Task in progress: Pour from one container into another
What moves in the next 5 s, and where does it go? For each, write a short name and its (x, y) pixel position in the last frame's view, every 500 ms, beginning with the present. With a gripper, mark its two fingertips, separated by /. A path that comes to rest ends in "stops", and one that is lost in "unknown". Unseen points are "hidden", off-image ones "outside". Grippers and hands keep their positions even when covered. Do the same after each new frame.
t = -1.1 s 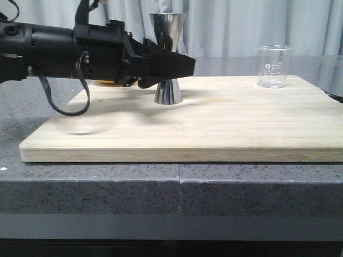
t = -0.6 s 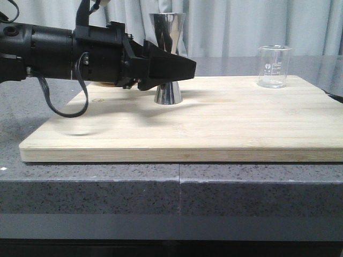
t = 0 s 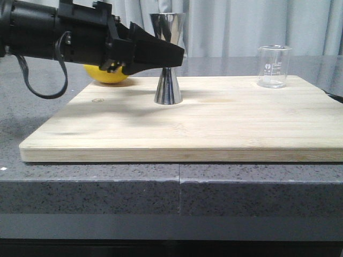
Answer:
robot's left gripper: (170, 53)/(182, 55) (156, 49)/(165, 53) (106, 9)/(114, 8) outside outside stops

